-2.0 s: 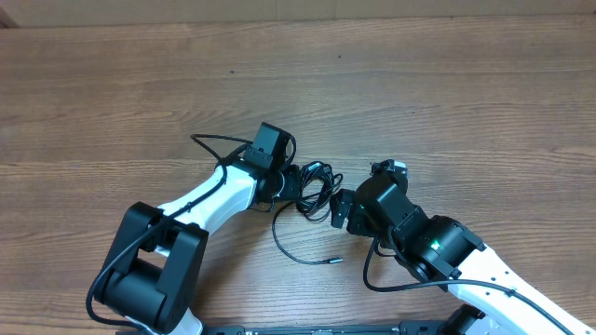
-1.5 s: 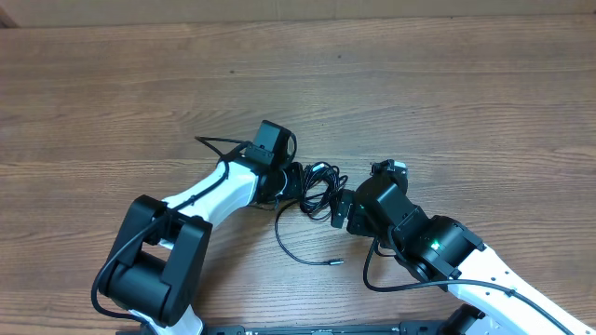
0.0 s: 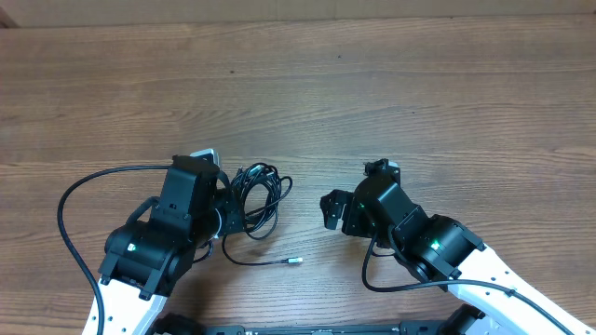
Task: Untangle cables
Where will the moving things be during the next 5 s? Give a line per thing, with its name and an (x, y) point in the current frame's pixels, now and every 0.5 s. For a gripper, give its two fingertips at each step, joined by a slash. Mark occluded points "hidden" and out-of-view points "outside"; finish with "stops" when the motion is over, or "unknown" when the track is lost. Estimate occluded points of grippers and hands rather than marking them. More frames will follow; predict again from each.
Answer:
tangled black cable bundle: (258, 201) (268, 210) (284, 213) (301, 217) (331, 221) stops
robot's left gripper: (234, 201)/(234, 201) (244, 205)/(245, 205) (267, 204)/(267, 204) (268, 204)/(268, 204) (239, 191)/(239, 191) stops
robot's right gripper: (326, 204)/(368, 210) (294, 204)/(326, 212) (297, 205)/(307, 207) (325, 216)/(325, 216) (345, 205)/(347, 206) (325, 205)/(343, 207) (330, 203)/(346, 211) (330, 194)/(340, 202) (340, 196)/(349, 205) (336, 201)/(345, 209) (330, 210)/(330, 210)

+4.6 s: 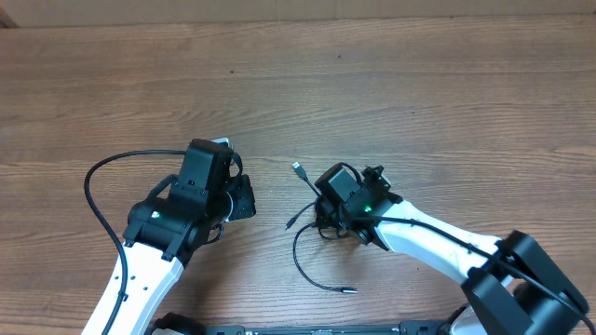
tangled black cable bundle: (330, 220) (329, 223) (327, 224) (325, 221) (323, 220) (313, 214) (304, 209) (300, 210) (298, 211) (295, 213) (292, 210)
robot's left gripper: (243, 192)/(243, 192) (243, 192)/(243, 192) (243, 192)/(243, 192) (239, 198)/(250, 194) (229, 205)/(259, 192) (225, 210)/(260, 196) (236, 209)/(268, 198) (262, 205)/(292, 210) (253, 206)/(282, 205) (266, 208)/(286, 205) (267, 204)/(285, 202)
robot's right gripper: (335, 201)/(342, 208) (329, 210)/(329, 210) (327, 207)/(327, 207) (324, 208)/(324, 208) (324, 208)/(324, 208) (324, 208)/(324, 208) (300, 196)/(301, 196) (297, 201)/(297, 201) (295, 202)/(295, 202) (294, 202)/(294, 202) (296, 206)/(298, 208)

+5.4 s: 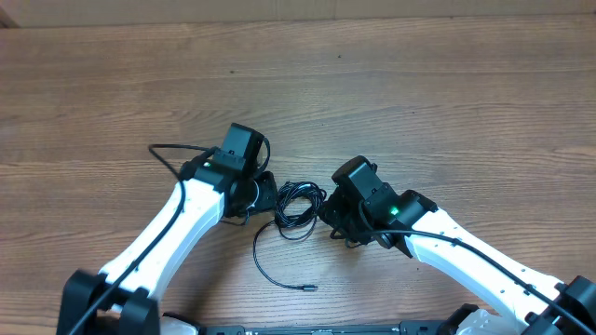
tangled black cable bundle: (296, 210) (301, 207) (307, 205) (307, 205) (303, 202) (290, 189) (284, 186) (284, 200) (294, 210) (300, 209) (304, 201)
robot's left gripper: (262, 204)/(274, 200) (276, 207)/(279, 206) (269, 202)/(288, 199) (279, 185)/(297, 183) (283, 198)/(292, 196) (276, 197)/(276, 197) (258, 182)/(259, 182) (262, 191)/(263, 191) (284, 200)/(284, 200) (287, 194)/(287, 194) (273, 184)/(273, 184)
robot's right gripper: (321, 213)/(334, 222) (325, 213)/(339, 223) (324, 212)/(340, 223) (323, 212)/(341, 224) (325, 214)/(343, 226) (328, 216)/(346, 229) (307, 210)/(325, 217) (324, 188)/(344, 182) (314, 212)/(327, 202) (320, 221)/(320, 220) (325, 214)/(325, 214)

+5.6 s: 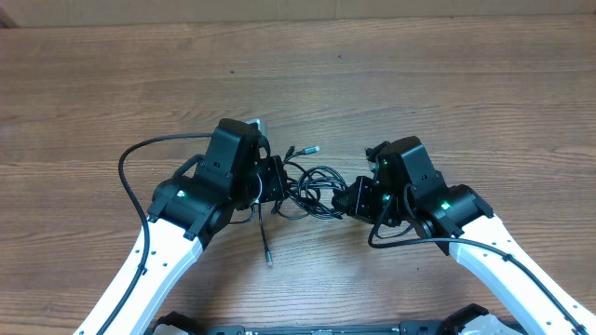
tangled black cable bundle: (308, 192) (307, 191) (305, 190) (304, 190) (308, 198) (302, 207) (299, 206) (295, 203) (282, 199) (288, 198) (292, 199)
robot's left gripper: (282, 174)/(282, 174) (282, 175)/(282, 175) (282, 176)/(282, 176) (281, 176)/(282, 176) (288, 183)/(288, 183) (279, 203)/(279, 203) (277, 202)/(277, 202) (271, 204)/(271, 203) (266, 206)/(267, 204) (274, 204)/(275, 201) (280, 200)/(281, 198)
robot's right gripper: (340, 204)/(341, 204) (347, 194)/(368, 205) (341, 190)/(378, 209) (341, 192)/(378, 211) (341, 192)/(378, 211) (338, 185)/(374, 203) (326, 195)/(354, 213) (326, 201)/(345, 231) (326, 216)/(341, 244) (306, 198)/(316, 226) (291, 205)/(292, 207)

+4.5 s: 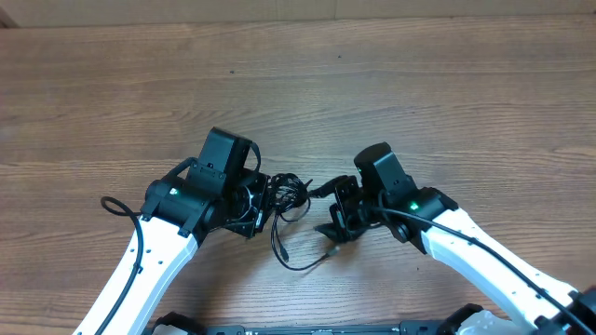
tangled black cable bundle: (288, 198) (292, 199) (315, 202) (339, 200) (341, 200) (342, 200) (342, 201) (341, 200) (339, 201) stops
robot's left gripper: (274, 204)/(275, 201) (280, 200)/(281, 198) (253, 205)/(279, 173) (267, 207)/(288, 186) (267, 210)/(291, 189) (263, 209)/(288, 188) (263, 209)/(287, 187) (264, 209)/(286, 188) (271, 203)/(277, 198) (284, 204)/(303, 203) (290, 208)/(306, 208)
robot's right gripper: (306, 198)/(316, 226) (291, 205)/(292, 207) (336, 224)/(336, 224) (346, 189)/(359, 210) (386, 202)/(402, 221) (369, 197)/(382, 213) (359, 199)/(368, 211) (357, 200)/(360, 204) (361, 204)/(361, 204) (345, 194)/(345, 194) (342, 197)/(342, 197)

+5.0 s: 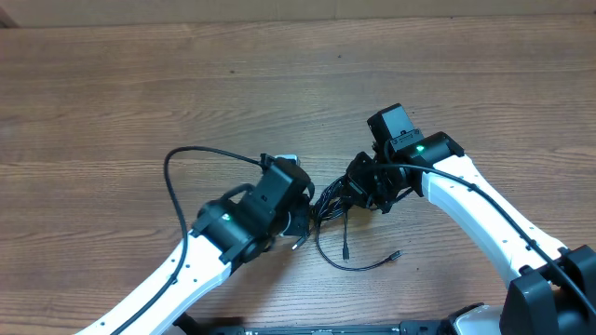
tangled black cable bundle: (338, 205) (338, 205) (341, 206) (343, 212) (348, 225) (353, 231) (339, 222) (303, 196) (300, 202) (278, 210) (266, 206)
robot's left gripper: (290, 208)/(306, 208) (308, 215)/(324, 216) (317, 217)/(324, 218) (326, 213)/(327, 213) (272, 179)/(272, 178) (263, 194)/(287, 179) (264, 195)/(289, 180) (278, 196)/(295, 189) (282, 192)/(283, 192) (260, 207)/(262, 206) (235, 201)/(237, 200)
robot's right gripper: (342, 197)/(342, 197) (342, 197)/(342, 197) (342, 197)/(342, 197) (346, 204)/(346, 204) (372, 217)/(377, 220) (370, 212)/(401, 230) (353, 215)/(353, 215) (316, 192)/(316, 192) (315, 200)/(315, 200) (335, 221)/(335, 221) (344, 219)/(360, 226)

